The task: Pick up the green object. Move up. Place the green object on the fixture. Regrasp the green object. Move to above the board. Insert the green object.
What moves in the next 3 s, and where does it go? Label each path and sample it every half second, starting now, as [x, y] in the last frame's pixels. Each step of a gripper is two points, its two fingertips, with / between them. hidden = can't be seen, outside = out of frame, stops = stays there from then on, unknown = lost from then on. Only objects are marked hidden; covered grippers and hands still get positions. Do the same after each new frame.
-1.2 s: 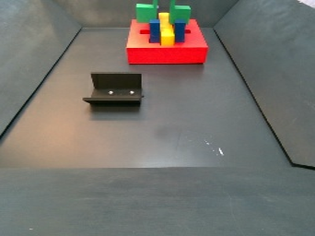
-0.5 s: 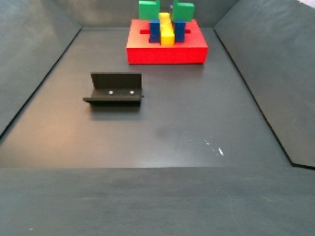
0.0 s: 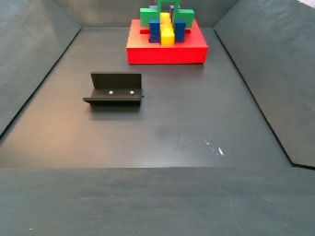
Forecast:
green arch block: [167, 11] [168, 13] [167, 15] [166, 16] [165, 18] [165, 21] [165, 25]
gripper: outside [161, 2]/[173, 3] [160, 3]/[172, 3] [160, 5]/[172, 5] [158, 7]/[170, 8] [160, 8]/[172, 8] [158, 17]/[170, 17]

